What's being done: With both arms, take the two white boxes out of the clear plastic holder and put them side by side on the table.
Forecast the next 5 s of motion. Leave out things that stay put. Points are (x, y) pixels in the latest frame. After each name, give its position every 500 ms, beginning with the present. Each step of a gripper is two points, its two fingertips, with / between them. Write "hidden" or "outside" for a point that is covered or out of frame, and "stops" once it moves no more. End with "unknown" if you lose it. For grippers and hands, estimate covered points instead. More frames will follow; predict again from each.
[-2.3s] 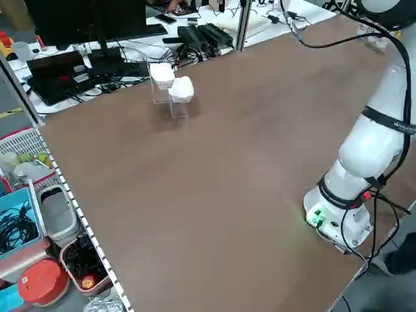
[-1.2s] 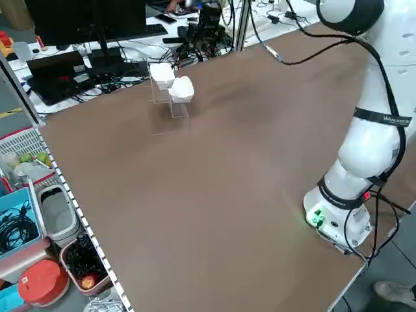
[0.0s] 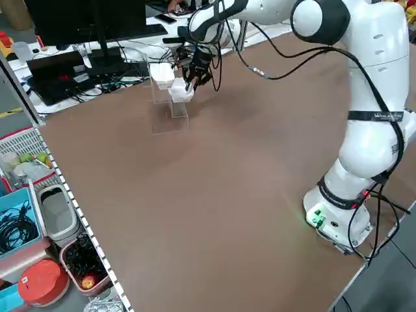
white box: (181, 90) (197, 81) (213, 72) (271, 72) (313, 76) (323, 80) stops
left gripper: (187, 90)/(194, 90) (204, 80)/(209, 80) (222, 70)/(224, 70) (278, 68)/(280, 68) (317, 71)/(319, 71) (310, 72)/(316, 71) (276, 62)/(285, 58) (241, 51)/(254, 45) (207, 59)/(220, 58) (172, 68)/(187, 70) (164, 79)/(176, 82)

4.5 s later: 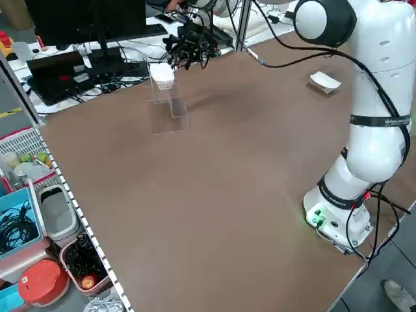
white box: (325, 82) (325, 82) (325, 82) (324, 82) (324, 83) (323, 83) (321, 83) (321, 72) (320, 60) (320, 47) hidden
white box: (162, 75) (162, 75) (185, 68) (208, 61) (231, 55) (251, 56) (260, 60) (276, 62) (294, 64) (312, 66) (319, 76)
left gripper: (172, 68)/(187, 70) (164, 79)/(176, 82) (189, 70)/(196, 72) (213, 61)/(217, 62) (236, 54)/(238, 54) (255, 55)/(257, 55) (264, 58)/(265, 58) (280, 60)/(282, 60) (298, 61)/(300, 61) (316, 62)/(318, 62) (320, 72)/(323, 71)
right gripper: outside outside outside outside (322, 77)/(330, 78) (322, 78)/(329, 78) (322, 79)/(325, 79) (323, 69)/(325, 69) (324, 57)/(326, 57) (324, 45)/(326, 45) (330, 35)/(332, 35)

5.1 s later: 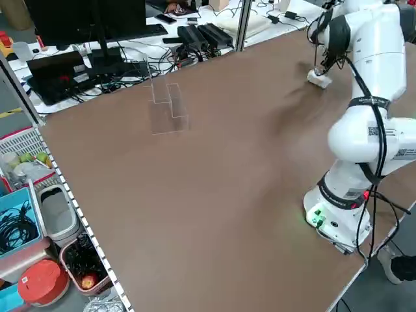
left gripper: (320, 74)/(323, 73) (292, 54)/(298, 52) (265, 34)/(274, 31) (241, 19)/(253, 15) (235, 24)/(249, 19) (231, 27)/(247, 21) outside outside outside outside (228, 24)/(245, 18)
right gripper: (332, 34)/(333, 34) (326, 40)/(328, 40) (321, 45)/(323, 46) (317, 50)/(318, 51) (317, 50)/(318, 52) (316, 51)/(320, 52) (316, 51)/(324, 53) (316, 51)/(328, 53) (317, 54)/(328, 56) (319, 60)/(324, 61) (320, 65)/(321, 65)

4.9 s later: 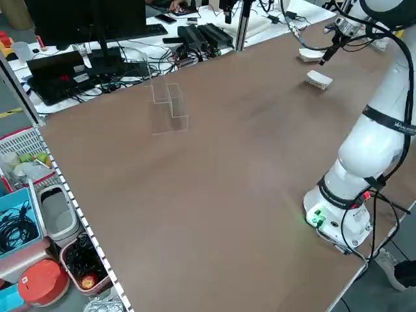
white box: (319, 80) (319, 80) (319, 80) (319, 80) (321, 76) (327, 56) (334, 36) (337, 27) (336, 33) (334, 40) (333, 45)
right gripper: (320, 64)/(322, 64) (319, 69)/(320, 70) (317, 74)/(319, 75) (317, 78)/(319, 78) (320, 74)/(322, 74) (329, 52)/(331, 53) (338, 31)/(340, 32) (343, 22)/(344, 23) (341, 30)/(343, 32) (339, 38)/(341, 40) (337, 45)/(339, 47)

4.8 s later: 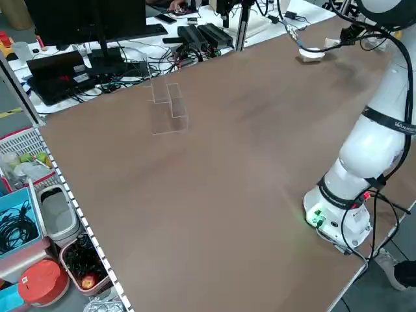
white box: (333, 44) (332, 47) (330, 50) stops
left gripper: (226, 27)/(244, 21) (225, 28)/(244, 22) (225, 28)/(244, 23) (225, 29)/(244, 23) (224, 28)/(243, 22) (223, 26)/(243, 20) (223, 20)/(244, 15) stops
right gripper: (338, 44)/(340, 45) (336, 47)/(338, 48) (334, 50)/(336, 51) (335, 52)/(337, 53) (334, 50)/(337, 54) (333, 45)/(338, 52) (331, 32)/(341, 40) (332, 23)/(344, 33) (334, 17)/(347, 28) (335, 12)/(349, 23) outside

